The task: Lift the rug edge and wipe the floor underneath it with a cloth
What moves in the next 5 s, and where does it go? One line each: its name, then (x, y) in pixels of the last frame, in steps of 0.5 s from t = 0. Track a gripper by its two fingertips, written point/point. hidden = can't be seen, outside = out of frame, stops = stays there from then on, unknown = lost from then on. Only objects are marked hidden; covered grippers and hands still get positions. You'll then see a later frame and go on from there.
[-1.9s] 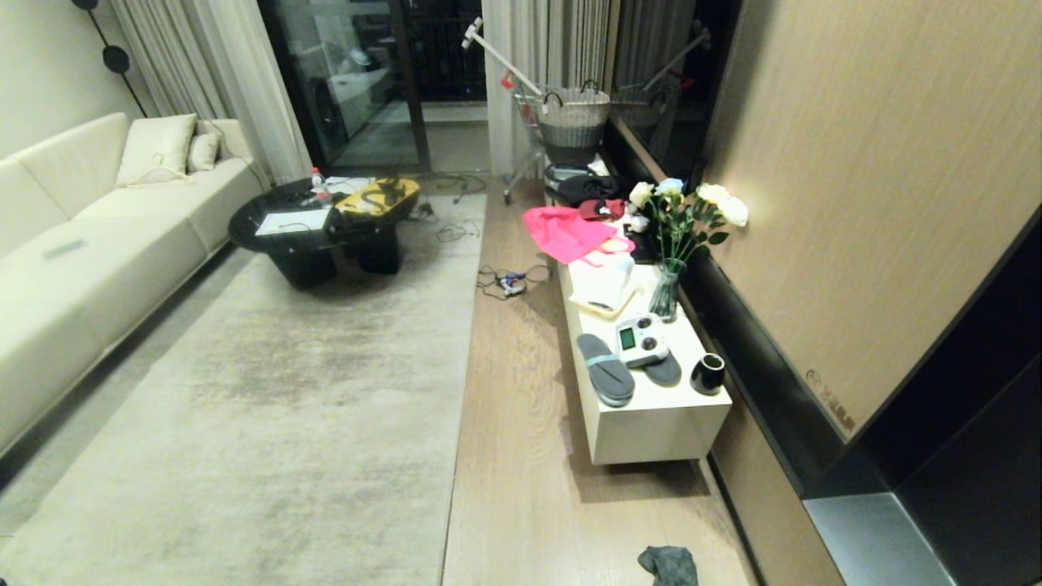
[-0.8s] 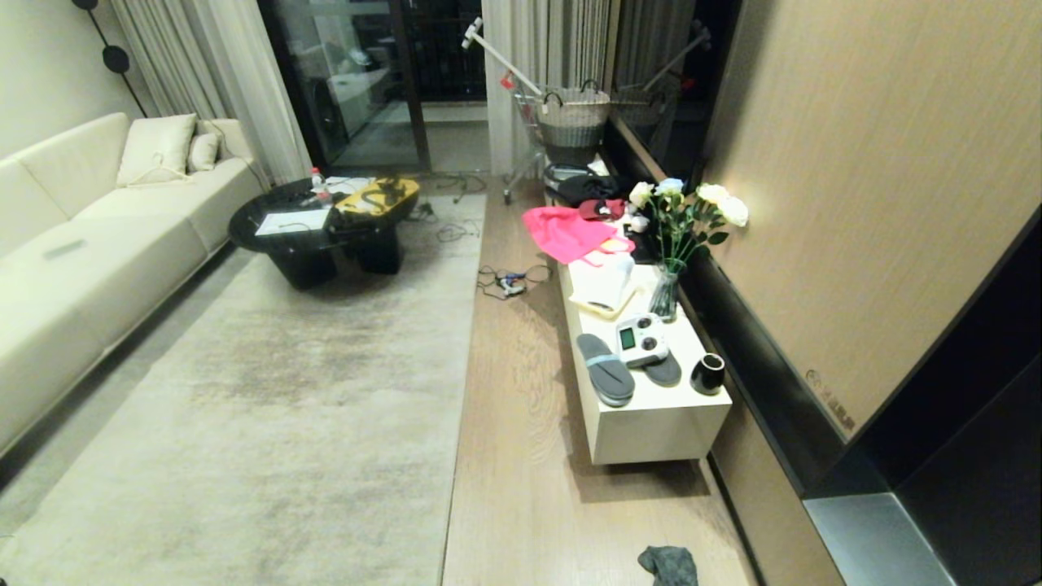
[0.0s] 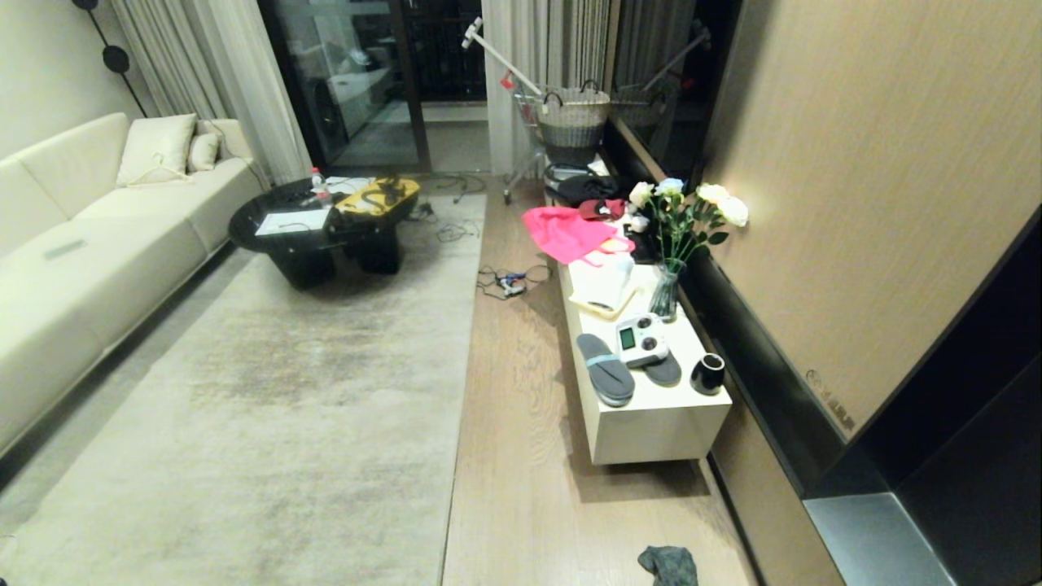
dark gray cloth: (671, 573) (671, 573) (672, 572) (674, 567) (678, 561) (683, 551) (691, 540) (697, 528) (701, 520) stops

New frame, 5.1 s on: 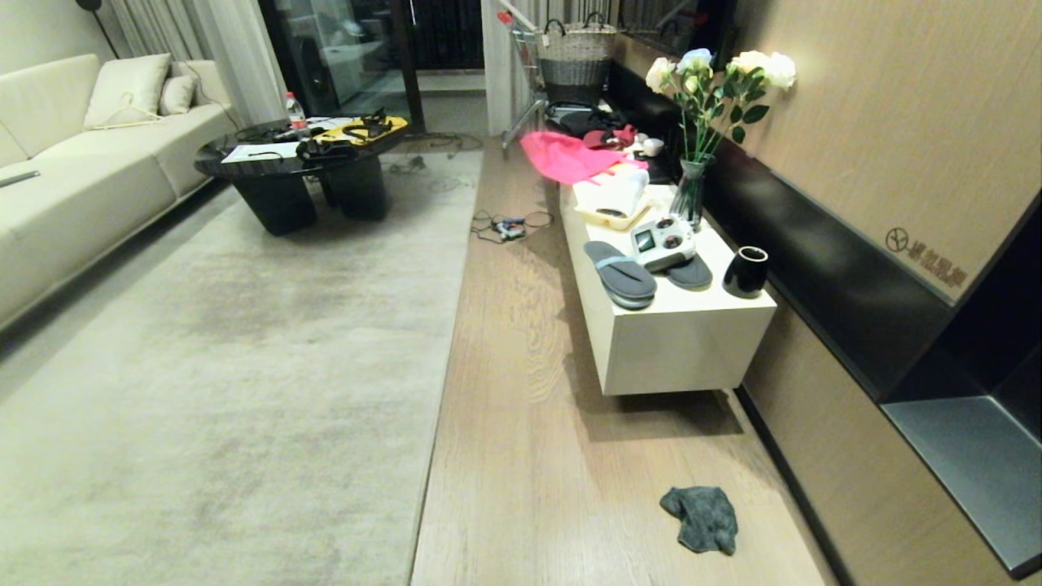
dark gray cloth: (702, 518) (702, 518) (702, 509) (704, 485) (707, 461) (711, 437) (716, 414) (724, 393) (734, 372) (745, 352) (761, 331)

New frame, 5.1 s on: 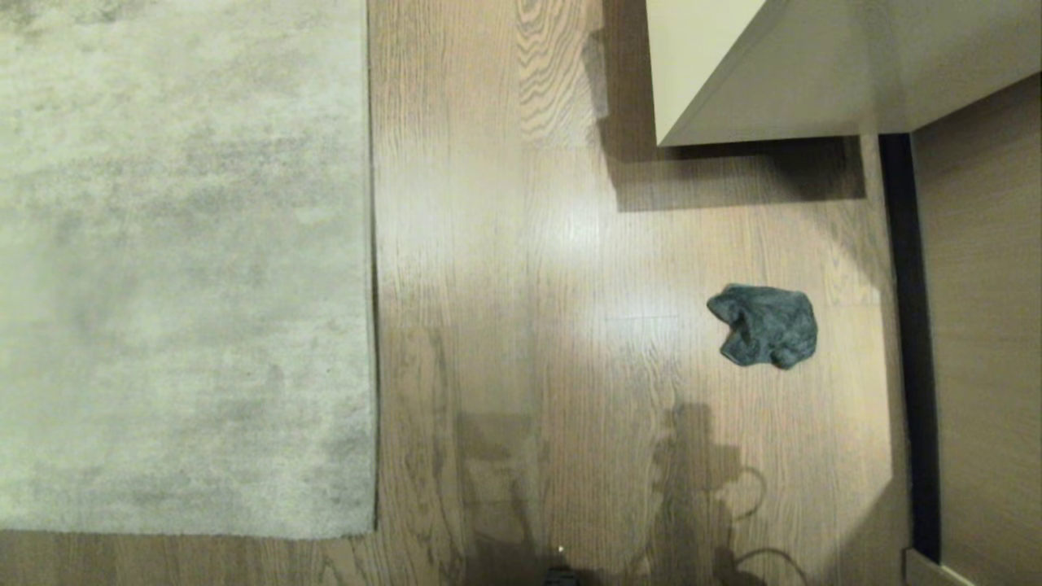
dark gray cloth: (765, 326) (790, 305) (814, 285) (828, 274) (835, 271) stops
robot's right gripper: outside outside outside outside outside outside outside outside outside outside (987, 424)/(989, 423)

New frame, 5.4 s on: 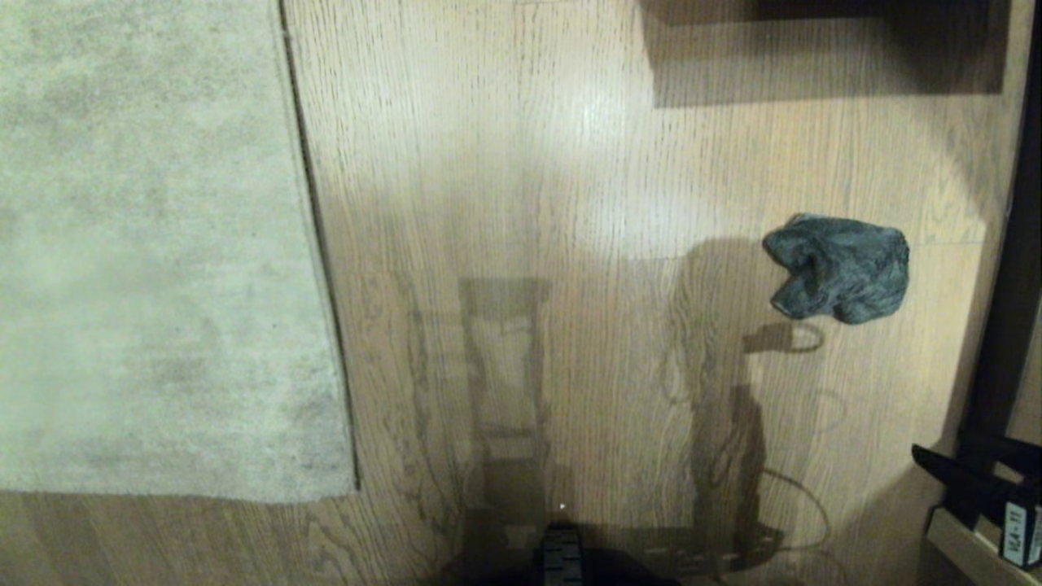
dark gray cloth: (838, 269) (838, 269) (838, 269) (838, 269) (838, 269) (840, 264) (842, 260) (848, 275) (857, 304) (870, 341) (902, 386)
robot's right gripper: (927, 446)/(975, 431) (862, 381)/(933, 366) (824, 318)/(899, 305) (843, 299)/(924, 288) (834, 286)/(911, 278) (855, 276)/(896, 272) (879, 272)/(884, 272) (891, 295)/(896, 294) (893, 327)/(897, 326) (910, 374)/(915, 373) (941, 403)/(947, 402)

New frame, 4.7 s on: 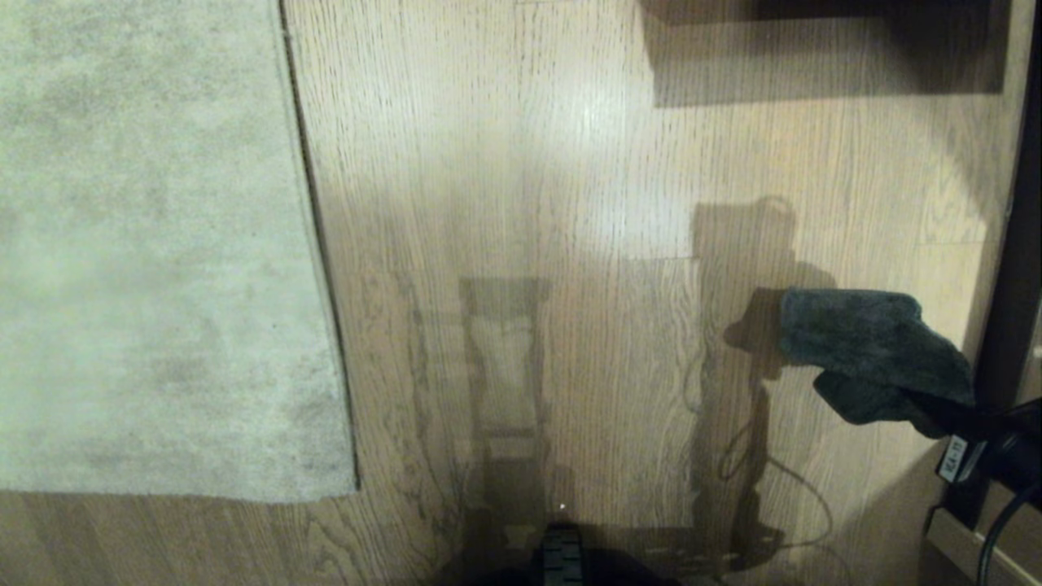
dark gray cloth: (876, 358) (925, 412) (974, 491) (986, 516) (980, 519) (982, 523) (986, 527) stops
robot's right gripper: (919, 381)/(924, 380) (975, 442)/(981, 440) outside outside outside outside stops

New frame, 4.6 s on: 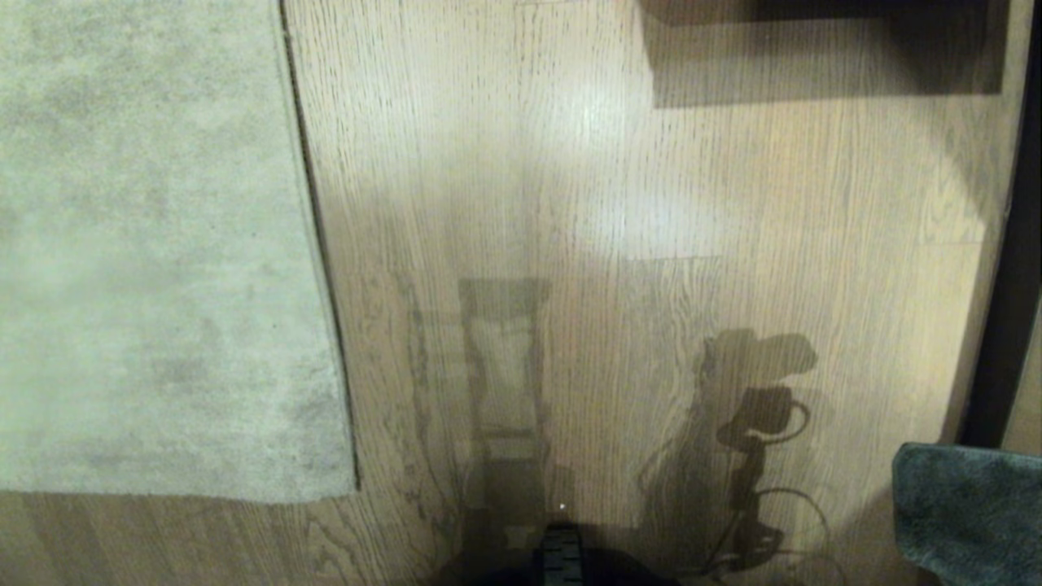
robot's left gripper: outside outside outside outside outside outside outside (260, 575)/(262, 575) (275, 522)/(326, 533) (282, 483)/(354, 489) (270, 470)/(348, 467)

